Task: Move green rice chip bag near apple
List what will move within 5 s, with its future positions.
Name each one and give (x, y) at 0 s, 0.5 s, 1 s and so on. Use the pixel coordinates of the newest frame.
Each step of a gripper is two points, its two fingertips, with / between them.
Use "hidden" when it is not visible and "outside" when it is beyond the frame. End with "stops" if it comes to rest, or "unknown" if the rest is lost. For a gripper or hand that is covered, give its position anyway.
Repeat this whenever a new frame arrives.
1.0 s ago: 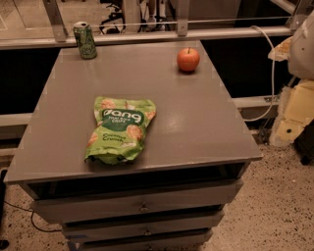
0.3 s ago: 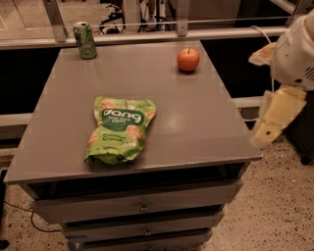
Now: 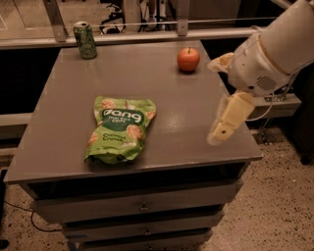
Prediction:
green rice chip bag: (120, 129) (120, 129) (120, 129) (120, 129) (118, 128) (117, 126) (118, 125) (145, 113) (175, 101) (179, 100) (191, 96)
robot gripper: (212, 142)/(209, 66) (166, 144)/(166, 73) (139, 153)/(142, 85) (126, 161)/(132, 96) (119, 161)/(130, 101) (113, 158)/(128, 106) (112, 149)/(127, 106) (142, 132)/(151, 97) (174, 113)/(180, 82) (177, 111)/(184, 81) (189, 107)/(197, 79)

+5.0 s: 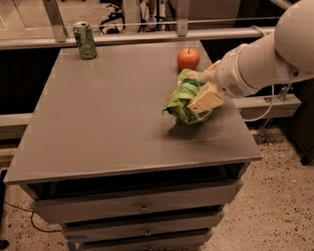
green rice chip bag: (191, 96) (208, 82) (216, 70) (214, 68) (211, 69) (211, 71) (214, 73) (217, 74) (221, 75) stops
robot gripper: (189, 107)/(197, 79) (204, 94)/(214, 66) (211, 81)/(224, 55) (207, 78)/(221, 54) (204, 78)/(218, 56) (203, 80)/(216, 58) (200, 84)/(220, 56) (196, 89)/(226, 51) (192, 94)/(233, 47) (193, 95)/(234, 48) (200, 95)/(242, 46)

